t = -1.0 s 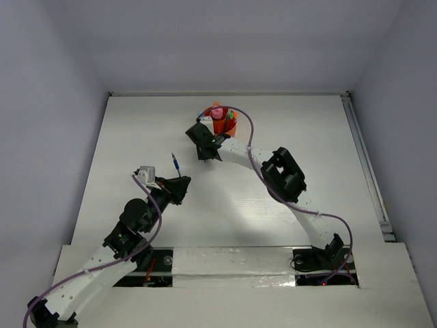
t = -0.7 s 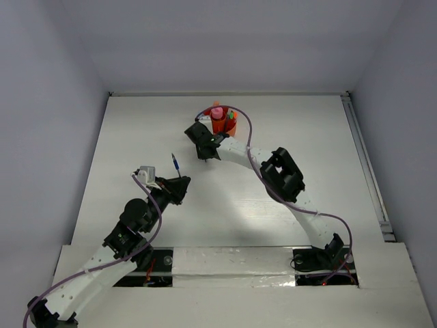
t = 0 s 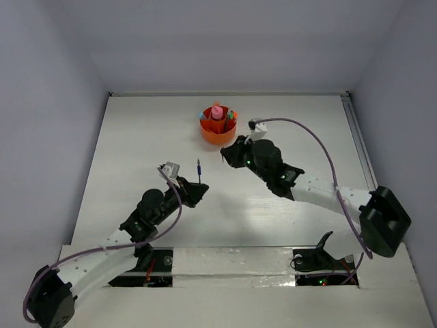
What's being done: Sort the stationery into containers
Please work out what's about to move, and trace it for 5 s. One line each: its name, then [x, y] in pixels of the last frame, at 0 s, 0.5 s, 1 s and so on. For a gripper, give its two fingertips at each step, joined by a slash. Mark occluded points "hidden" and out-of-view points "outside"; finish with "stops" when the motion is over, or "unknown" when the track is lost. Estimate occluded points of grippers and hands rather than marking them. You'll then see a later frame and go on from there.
blue pen: [199, 178] [207, 178] [211, 178] [211, 178] [212, 178] [210, 177] [210, 177] [214, 173] [218, 177] [221, 183] [224, 158]
blue pen cap: [222, 155] [215, 154] [211, 152] [209, 152] [208, 152] [208, 151] [210, 155] [214, 153] [219, 159] [225, 165] [227, 142]
robot's left gripper: [206, 185]/[207, 185] [217, 184]/[218, 185] [218, 185]/[219, 185] [218, 184]/[218, 184] [218, 185]/[219, 185] [217, 184]/[218, 185] [217, 183]/[218, 184] [222, 178]/[222, 178] [224, 183]/[225, 183] [226, 189]/[227, 190] [217, 166]/[224, 171]
robot's right gripper: [222, 149]/[223, 149] [215, 146]/[216, 145] [210, 144]/[211, 144] [207, 147]/[208, 146] [207, 147]/[208, 146] [208, 146]/[209, 146] [208, 151]/[209, 150] [212, 150]/[213, 149] [217, 156]/[218, 155] [223, 164]/[224, 163] [223, 155]/[224, 155]

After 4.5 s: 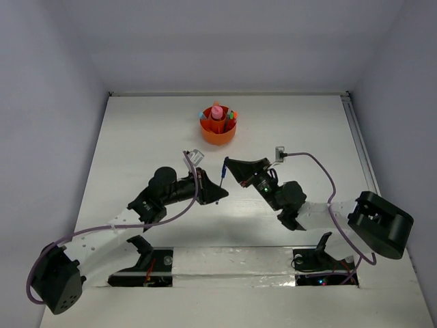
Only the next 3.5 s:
blue pen: [221, 183] [224, 158] [226, 134] [227, 119] [226, 118] [229, 125] [232, 124] [234, 124]
blue pen cap: [225, 165] [227, 142] [228, 118] [227, 104] [227, 103] hidden hidden [240, 115]
robot's left gripper: [226, 189]/[227, 190] [217, 166]/[224, 171] [199, 167]/[215, 176] [190, 167]/[208, 172] [191, 168]/[210, 173] [190, 167]/[209, 172] [186, 167]/[205, 170] [176, 160]/[195, 162]
robot's right gripper: [223, 164]/[224, 164] [223, 155]/[224, 155] [230, 110]/[232, 110] [227, 93]/[229, 93] [227, 92]/[229, 92] [227, 107]/[235, 106] [230, 103]/[251, 102] [255, 148]/[272, 146]

